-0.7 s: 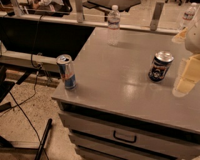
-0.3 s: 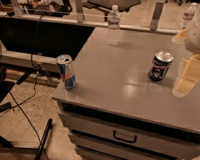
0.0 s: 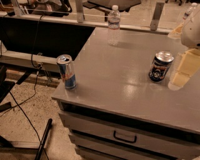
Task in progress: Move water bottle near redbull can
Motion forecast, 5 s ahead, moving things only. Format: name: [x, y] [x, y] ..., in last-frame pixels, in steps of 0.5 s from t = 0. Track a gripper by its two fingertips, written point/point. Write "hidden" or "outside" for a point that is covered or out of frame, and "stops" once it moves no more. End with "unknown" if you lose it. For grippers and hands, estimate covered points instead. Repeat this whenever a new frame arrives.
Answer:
clear plastic water bottle: [114, 26] [114, 26] [114, 26] [114, 26] [114, 26] [114, 26] [114, 26] [114, 25] [114, 25] [114, 28] [111, 35]
robot gripper: [173, 88]/[169, 36] [160, 63]/[160, 17] [142, 42]/[147, 0] [127, 32]/[134, 0] [111, 27]/[120, 0] [104, 26]/[113, 7] [103, 25]/[110, 12] [105, 24]/[110, 15] [107, 24]/[111, 17] [108, 26]/[112, 18] [104, 33]/[108, 24]

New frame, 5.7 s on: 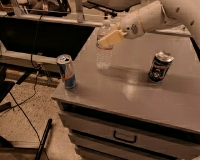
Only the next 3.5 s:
clear plastic water bottle: [105, 45] [98, 48] [89, 52] [85, 55] [83, 56] stops
robot gripper: [99, 43]/[102, 34] [92, 46]/[96, 36] [83, 52]/[87, 42] [79, 56]/[83, 45] [77, 59]/[81, 45] [79, 62]/[79, 40] [87, 65]/[84, 33] [93, 65]/[90, 30]

